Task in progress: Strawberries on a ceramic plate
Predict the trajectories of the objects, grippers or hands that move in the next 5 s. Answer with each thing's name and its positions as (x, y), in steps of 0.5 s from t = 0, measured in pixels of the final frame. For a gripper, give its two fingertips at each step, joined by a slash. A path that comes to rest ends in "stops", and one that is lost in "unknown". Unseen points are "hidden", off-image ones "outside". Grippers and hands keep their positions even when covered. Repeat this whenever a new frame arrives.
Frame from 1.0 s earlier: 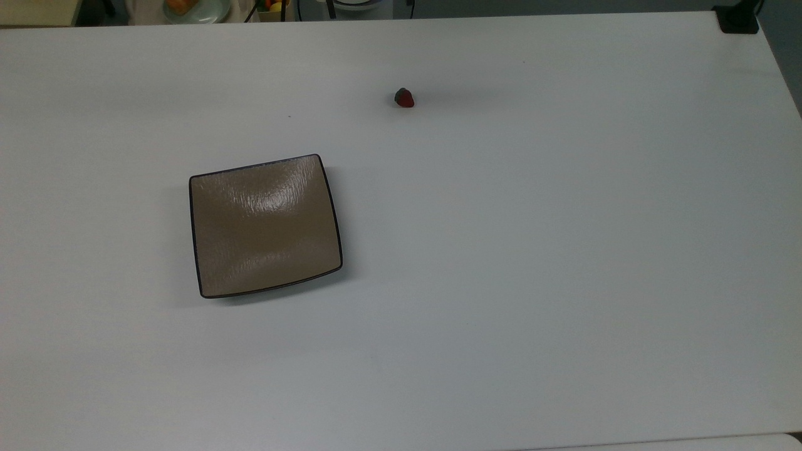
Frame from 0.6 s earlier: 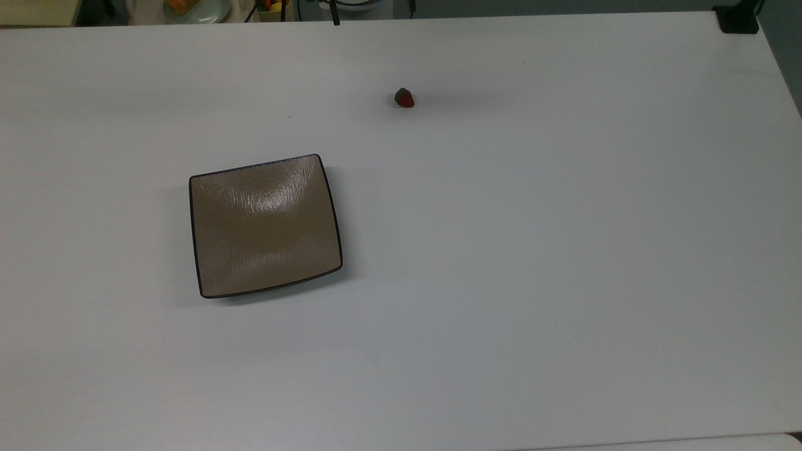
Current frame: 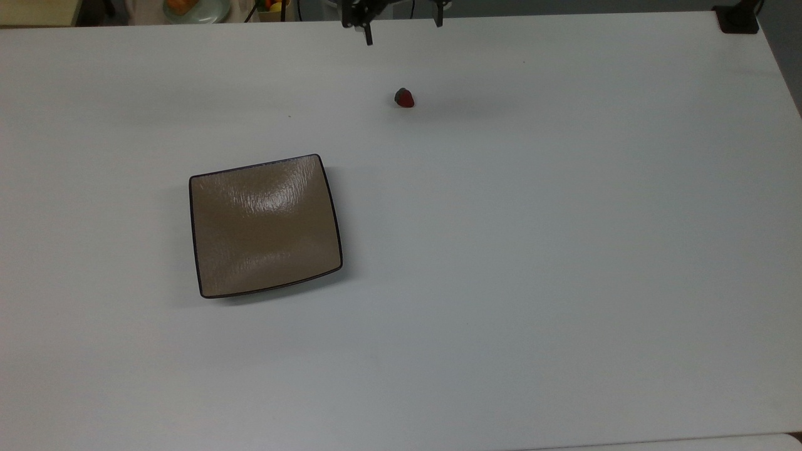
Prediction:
red strawberry: (405, 98) (405, 98) (405, 98) (405, 98) (405, 98) (405, 98) (404, 96) (395, 78) (364, 63) (313, 96) (281, 154)
gripper: (369, 36)/(432, 19) (400, 50)/(451, 26) (402, 67)/(447, 43) (403, 87)/(437, 56) (401, 106)/(431, 74) (393, 118)/(419, 89) (399, 110)/(409, 99) (392, 88)/(403, 77) (360, 66)/(377, 56) (300, 110)/(320, 102) (275, 166)/(295, 159)

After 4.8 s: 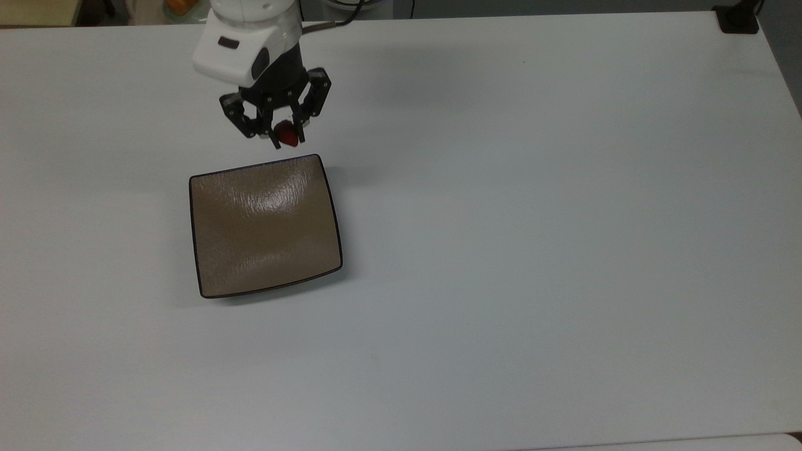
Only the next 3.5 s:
red strawberry: (287, 133) (273, 184) (270, 222) (272, 232) stops
gripper: (277, 142)/(298, 135) (263, 197)/(284, 191) (259, 230)/(279, 225) (244, 233)/(297, 219) (231, 157)/(295, 152) (248, 39)/(317, 42) (288, 14)/(357, 16) (291, 26)/(359, 27)

